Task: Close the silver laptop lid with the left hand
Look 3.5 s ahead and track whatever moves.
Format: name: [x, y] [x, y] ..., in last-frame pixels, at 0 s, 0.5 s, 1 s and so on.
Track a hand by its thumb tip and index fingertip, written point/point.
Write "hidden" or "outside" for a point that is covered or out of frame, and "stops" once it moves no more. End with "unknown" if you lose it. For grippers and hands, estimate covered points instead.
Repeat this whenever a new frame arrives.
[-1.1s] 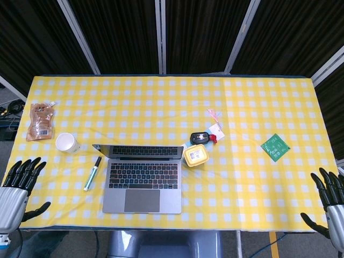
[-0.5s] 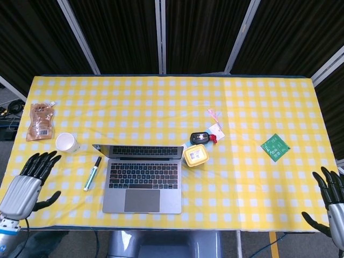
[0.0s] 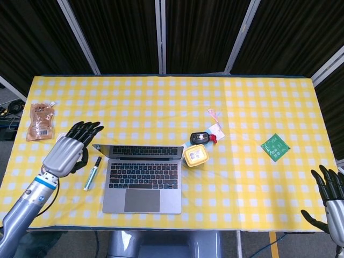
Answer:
silver laptop: [141, 178] [141, 180] [142, 183] [142, 185] stops
left robot hand: [73, 171]/[103, 127] [89, 170]/[119, 142] [86, 178]/[116, 157] [83, 195]/[116, 176] [89, 211]/[122, 195] [99, 217]/[131, 206] [104, 214]/[134, 202] [102, 209]/[133, 193]

